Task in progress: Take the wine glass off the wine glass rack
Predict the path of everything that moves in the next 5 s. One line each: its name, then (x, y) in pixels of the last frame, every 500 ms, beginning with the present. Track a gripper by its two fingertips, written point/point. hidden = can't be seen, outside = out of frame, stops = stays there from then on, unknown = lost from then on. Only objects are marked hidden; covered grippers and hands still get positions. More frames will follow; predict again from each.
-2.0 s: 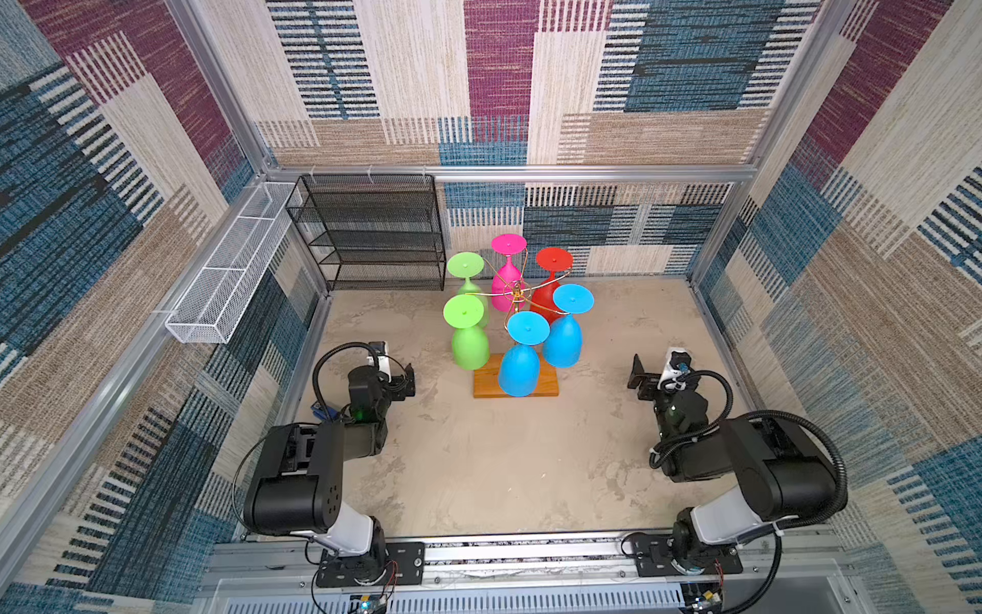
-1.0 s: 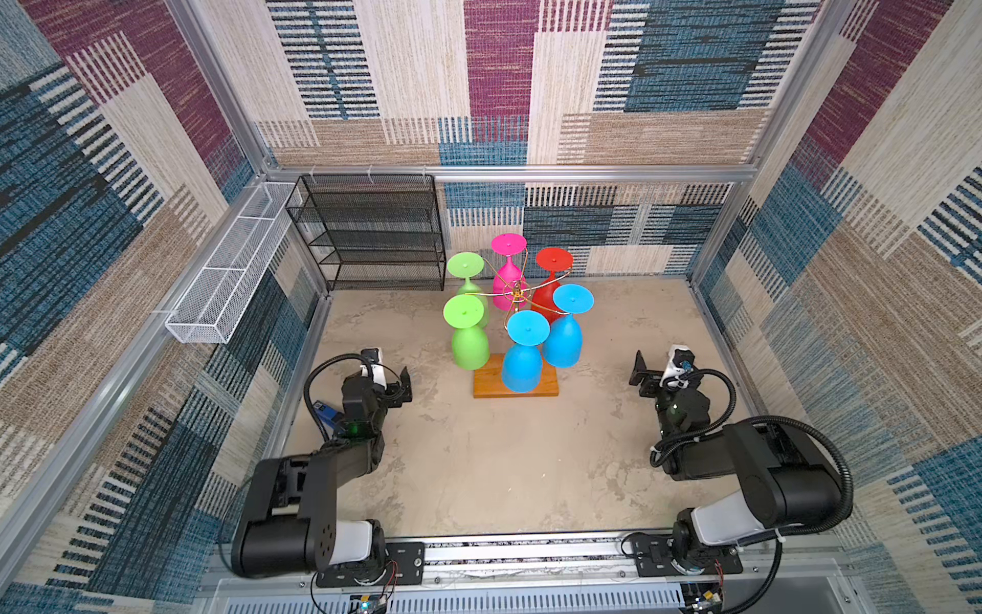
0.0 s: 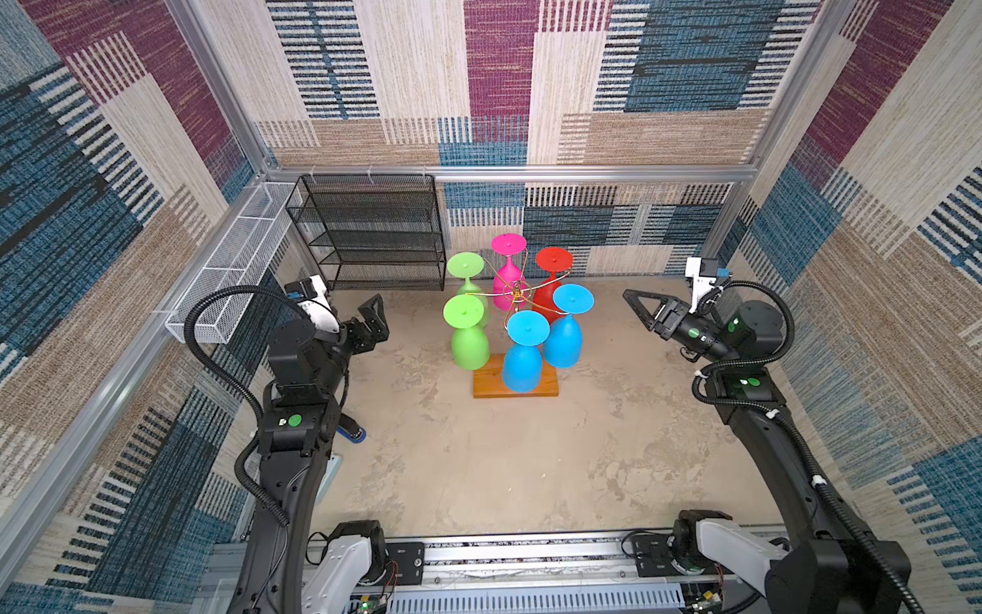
blue plastic wine glass: (566, 327) (566, 327) (566, 327) (566, 327) (564, 309) (563, 307) (565, 305) (567, 307) (564, 315) (557, 309) (555, 301)
robot's left gripper: (336, 309)/(379, 298) (350, 322)/(390, 313) (353, 323)/(392, 314) (351, 325)/(389, 315) (349, 326)/(386, 315) (345, 325)/(382, 314) (343, 324)/(380, 312) stops
robot's right gripper: (625, 293)/(631, 294) (609, 310)/(609, 314) (591, 302)/(591, 307) (584, 298)/(584, 302) (582, 298)/(581, 298) (581, 299)/(581, 300) (583, 297)/(583, 298) (584, 298)/(584, 299) (581, 308)/(581, 309) (573, 302)/(573, 303) (570, 290)/(570, 291)

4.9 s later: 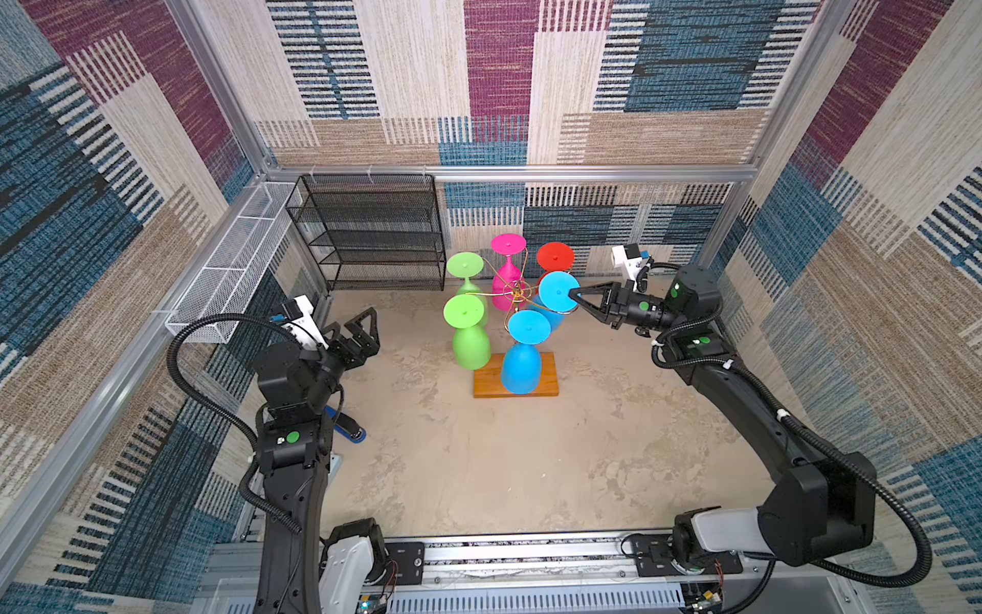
blue plastic wine glass: (554, 302) (558, 297) (568, 299) (589, 304) (644, 250) (589, 220) (550, 235) (535, 235) (531, 236) (521, 227) (511, 218)
robot's left gripper: (339, 325)/(373, 311) (337, 326)/(371, 312) (334, 326)/(367, 311) (333, 325)/(364, 310) (378, 286)/(396, 284) (478, 257)/(488, 262) (515, 250)/(524, 255) (527, 250)/(530, 252) (528, 246)/(529, 246) (507, 216)/(507, 216) (502, 213)/(502, 212)
robot's right gripper: (570, 292)/(570, 293) (571, 287)/(571, 288) (583, 289)/(583, 290) (606, 296)/(606, 297) (649, 256)/(650, 256) (594, 236)/(595, 235) (555, 255)/(556, 253) (541, 257)/(542, 256) (544, 250)/(544, 248) (561, 281)/(592, 251) (535, 266)/(576, 225)

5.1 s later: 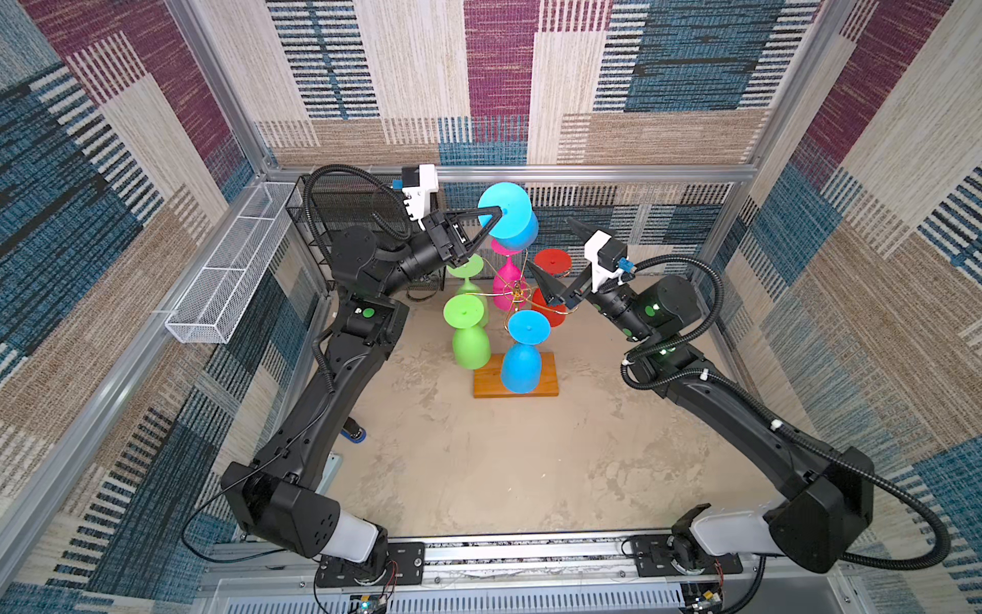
blue plastic wine glass: (509, 216) (500, 212) (499, 210) (501, 211) (519, 209) (538, 220) (536, 247) (527, 256) (519, 261) (520, 259) (524, 249)
robot's left gripper: (499, 211)/(499, 211) (488, 206)/(488, 206) (485, 205)/(485, 204) (483, 203)/(483, 202) (481, 204)/(474, 195) (450, 201)/(473, 214) (476, 209)/(496, 236) (486, 207)/(502, 231) (496, 220)/(501, 229) (489, 221)/(491, 223) (462, 216)/(464, 217)
robot's right gripper: (527, 260)/(566, 220) (497, 240)/(532, 202) (485, 232)/(519, 199) (485, 234)/(515, 204) (498, 227)/(527, 204) (531, 250)/(561, 229) (525, 271)/(553, 252) (514, 282)/(540, 262) (507, 286)/(532, 266) (506, 286)/(538, 260) (555, 282)/(588, 252)

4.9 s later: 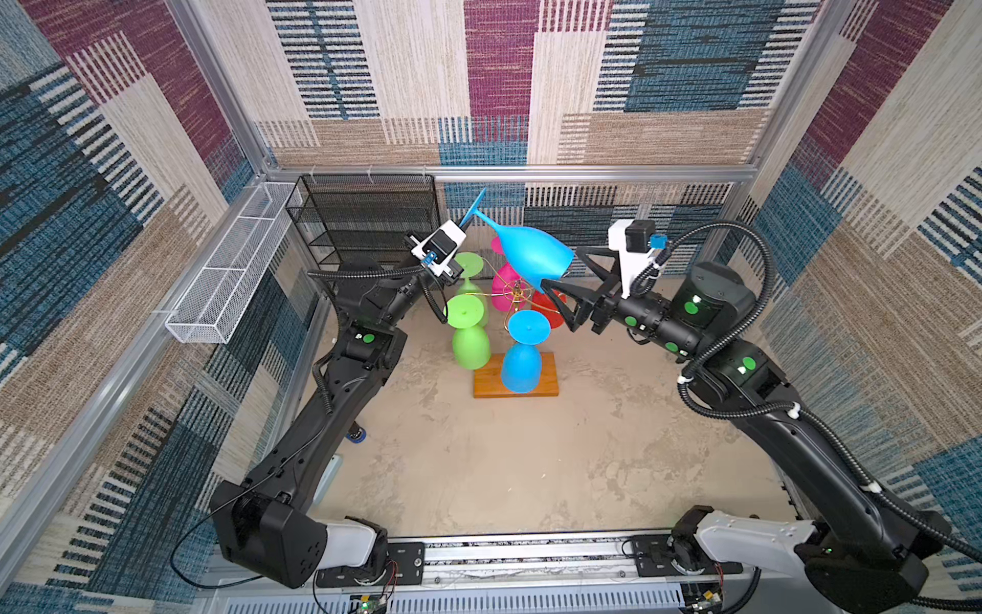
blue plastic wine glass: (526, 249) (511, 252) (513, 252) (513, 252) (527, 222) (612, 188) (604, 245) (592, 294) (585, 310) stops
robot's left gripper: (468, 215)/(469, 217) (456, 236)/(458, 237) (458, 237)/(459, 238) (460, 238)/(461, 239) (442, 230)/(468, 245) (391, 253)/(431, 264) (351, 295)/(396, 297) (336, 303)/(380, 301) stops
robot's right gripper: (544, 281)/(578, 252) (580, 275)/(598, 261) (554, 264)/(567, 254) (542, 255)/(543, 254) (557, 231)/(558, 231) (643, 197)/(646, 196) (624, 247)/(626, 247) (609, 291)/(611, 290) (602, 305)/(604, 304) (595, 298)/(608, 295) (599, 253)/(621, 251)

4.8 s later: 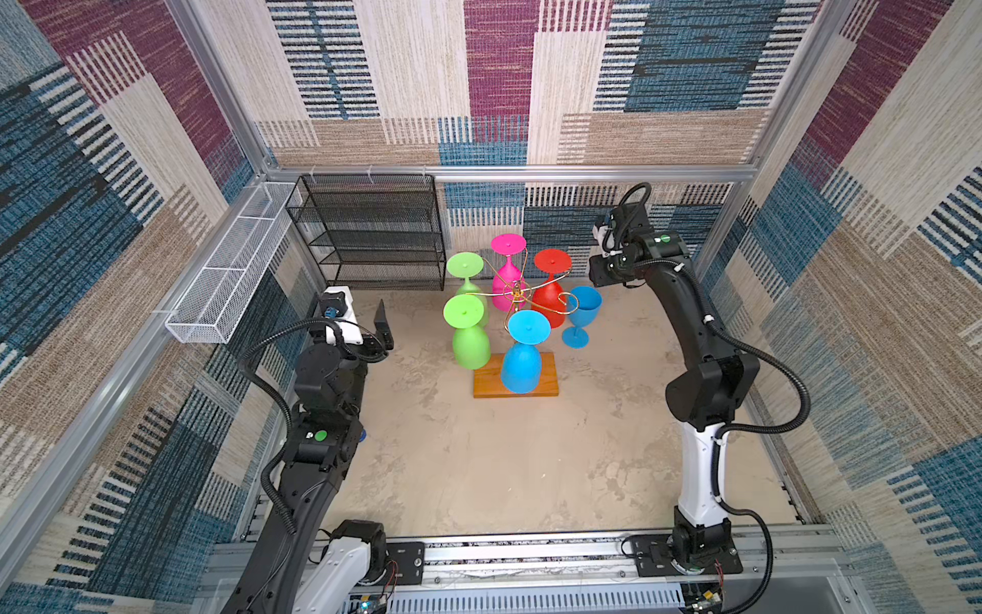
blue plastic wine glass: (523, 353) (523, 353) (523, 353) (523, 353) (523, 353) (523, 353) (526, 347) (529, 340) (531, 335) (528, 335) (517, 334)
robot's right gripper: (592, 275)/(610, 271) (604, 274)/(629, 271) (593, 332)/(599, 331) (561, 346)/(565, 346) (549, 336)/(552, 338) (541, 332)/(544, 335) (536, 332)/(538, 333) (537, 330)/(538, 331) (538, 328)/(538, 329) (539, 324)/(539, 325) (529, 327)/(529, 328)

